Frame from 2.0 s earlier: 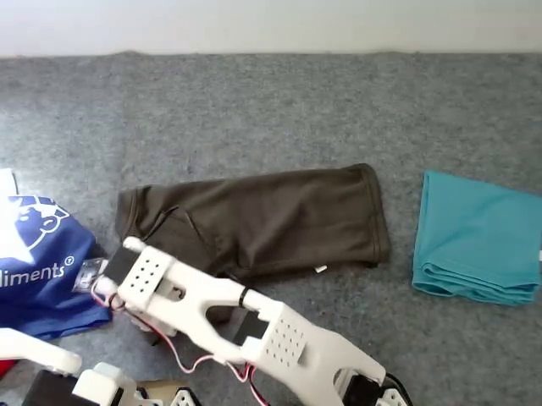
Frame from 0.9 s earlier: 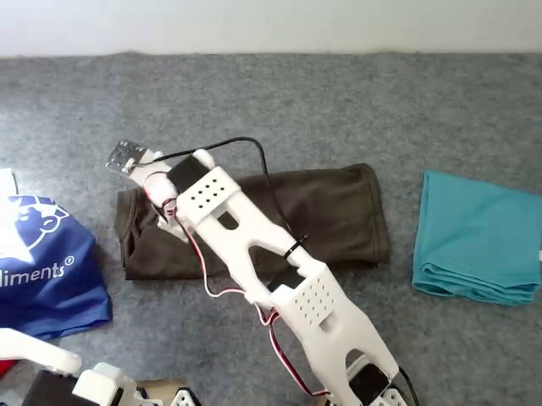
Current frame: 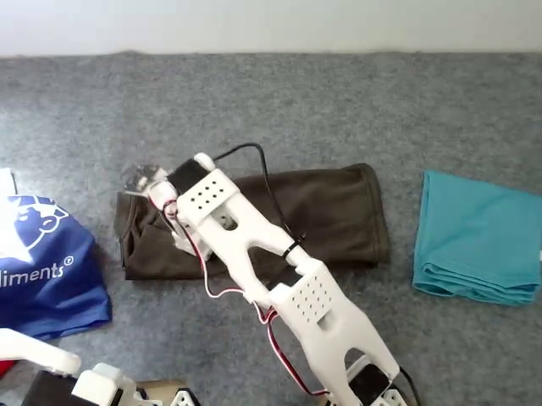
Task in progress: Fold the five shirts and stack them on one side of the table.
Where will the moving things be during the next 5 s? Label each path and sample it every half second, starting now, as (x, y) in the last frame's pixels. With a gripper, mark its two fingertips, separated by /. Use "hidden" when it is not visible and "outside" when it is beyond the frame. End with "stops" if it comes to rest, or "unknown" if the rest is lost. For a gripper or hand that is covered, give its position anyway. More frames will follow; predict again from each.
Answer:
dark brown shirt: (252, 224) (253, 223) (253, 225) (253, 225) (253, 226) (253, 226) (270, 229) (267, 231) (236, 232) (225, 230) (217, 229)
right gripper: (188, 234)/(205, 218) (212, 232)/(227, 217) (257, 196)/(276, 183) (289, 198)/(304, 189) (321, 200)/(331, 195) (352, 201)/(359, 200) (373, 190)/(379, 188) (319, 186)/(324, 183) (226, 195)/(231, 191) (214, 189)/(220, 185) (200, 200)/(205, 195)

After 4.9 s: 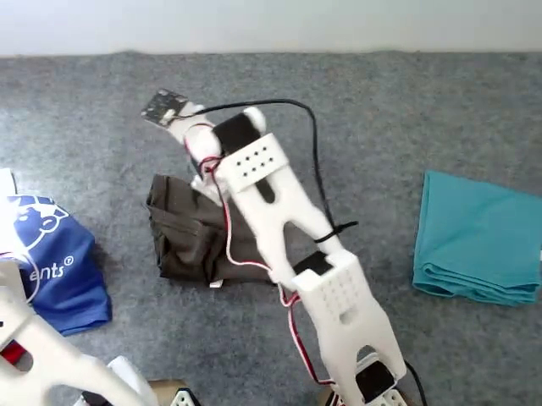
right gripper: (205, 184)/(211, 179) (179, 264)/(184, 260) (167, 201)/(173, 196) (181, 192)/(190, 185) (195, 183)/(207, 174) (184, 187)/(198, 175) (179, 192)/(193, 179) (187, 203)/(201, 191) (214, 226)/(227, 215) (242, 248)/(252, 238) (242, 242)/(252, 233)

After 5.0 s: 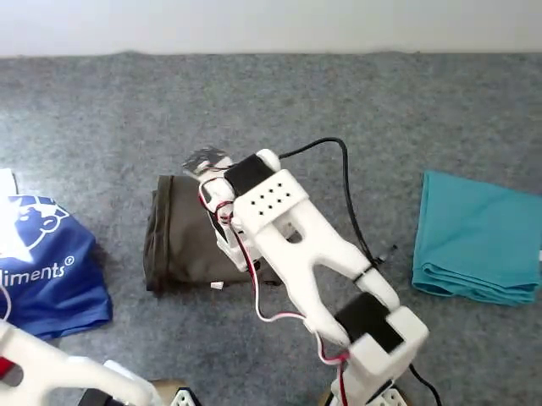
dark brown shirt: (215, 232) (215, 232) (215, 231) (215, 232) (215, 231) (222, 229) (251, 219) (280, 210) (298, 204) stops
right gripper: (242, 242)/(252, 233) (232, 245)/(244, 242) (232, 243)/(244, 239) (229, 226)/(241, 222) (229, 219)/(239, 215) (237, 214)/(245, 210) (267, 193)/(276, 188) (298, 172)/(307, 166) (313, 177)/(322, 170) (303, 222)/(313, 214) (295, 215)/(305, 207)

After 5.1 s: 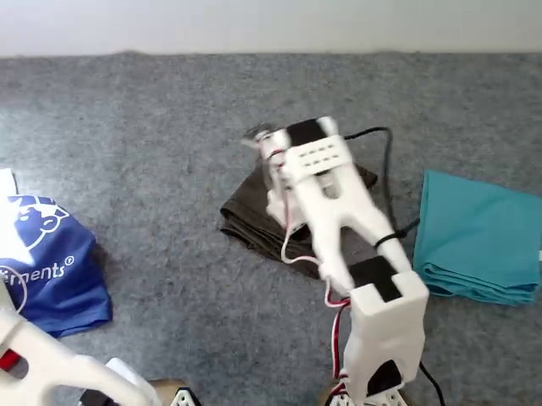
dark brown shirt: (298, 204) (296, 207) (295, 208) (294, 209) (293, 211) (293, 211) (293, 211) (293, 211) (293, 211) (294, 209) (314, 208)
right gripper: (293, 213)/(303, 206) (299, 225)/(309, 218) (294, 220)/(304, 212) (266, 200)/(277, 193) (250, 194)/(260, 186) (258, 181)/(270, 174) (283, 172)/(305, 171) (297, 183)/(326, 188) (294, 195)/(319, 200) (298, 197)/(311, 200) (323, 190)/(330, 191)

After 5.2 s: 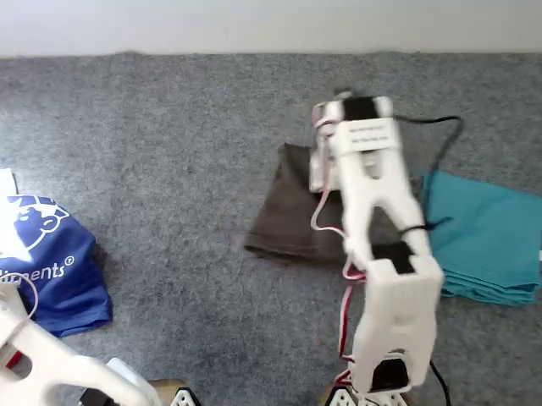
dark brown shirt: (326, 207) (430, 196) (453, 212) (476, 227) (495, 240) (495, 241) (493, 241) stops
left gripper: outside outside outside outside outside outside outside outside outside (66, 288)/(91, 294) (71, 277)/(80, 279)
right gripper: (337, 184)/(344, 185) (436, 178)/(443, 177) (465, 195)/(476, 193) (495, 211)/(509, 209) (509, 227)/(526, 223) (460, 234)/(478, 228) (428, 237)/(446, 231) (424, 233)/(440, 228) (419, 240)/(433, 236) (415, 253)/(427, 250) (413, 258)/(425, 255)

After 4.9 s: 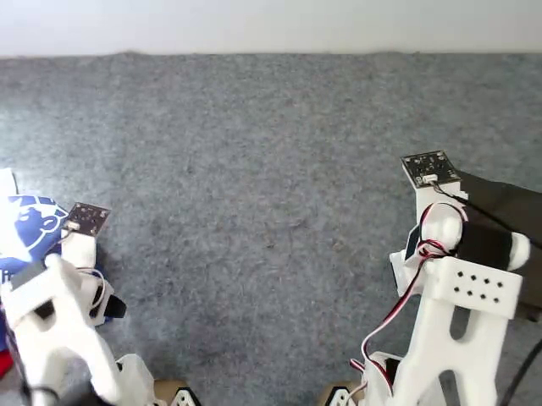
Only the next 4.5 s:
blue shirt with white print: (42, 271) (39, 259) (36, 247) (143, 216) (223, 222) (188, 244) (170, 256) (165, 260) (164, 261) (125, 246)
left gripper: (72, 286)/(81, 288) (69, 241)/(77, 243) (66, 196)/(73, 198) (175, 143)/(183, 148) (158, 166)/(167, 171) (51, 237)/(57, 240) (22, 266)/(28, 269) (19, 274)/(25, 277) (17, 274)/(23, 277) outside
right gripper: (413, 258)/(425, 255) (414, 258)/(426, 255) (415, 257)/(427, 255) (414, 260)/(426, 258) (408, 263)/(420, 261) (370, 264)/(384, 258) (289, 263)/(310, 248) (230, 271)/(246, 259) (230, 265)/(237, 259) (254, 219)/(259, 214)

